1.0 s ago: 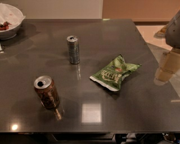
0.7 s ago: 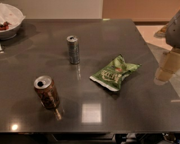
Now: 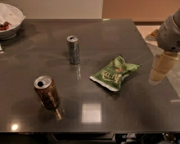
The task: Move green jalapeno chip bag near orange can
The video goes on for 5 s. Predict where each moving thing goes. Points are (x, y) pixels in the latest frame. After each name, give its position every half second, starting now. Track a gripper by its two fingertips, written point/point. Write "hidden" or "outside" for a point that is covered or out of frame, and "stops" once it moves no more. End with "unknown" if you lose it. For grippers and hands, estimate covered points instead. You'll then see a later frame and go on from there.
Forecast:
green jalapeno chip bag: (114, 73) (114, 73) (114, 73) (114, 73) (114, 73) (113, 73) (111, 71) (106, 72) (96, 76) (88, 83) (84, 89)
robot gripper: (146, 39)/(152, 83) (137, 43)/(146, 83) (128, 46)/(138, 83) (127, 50)/(135, 83) (125, 53)/(132, 82) (124, 58)/(129, 79) (124, 65)/(126, 71) (119, 66)/(121, 70) (111, 68)/(112, 73) (102, 72)/(104, 78) (97, 73)/(101, 84)

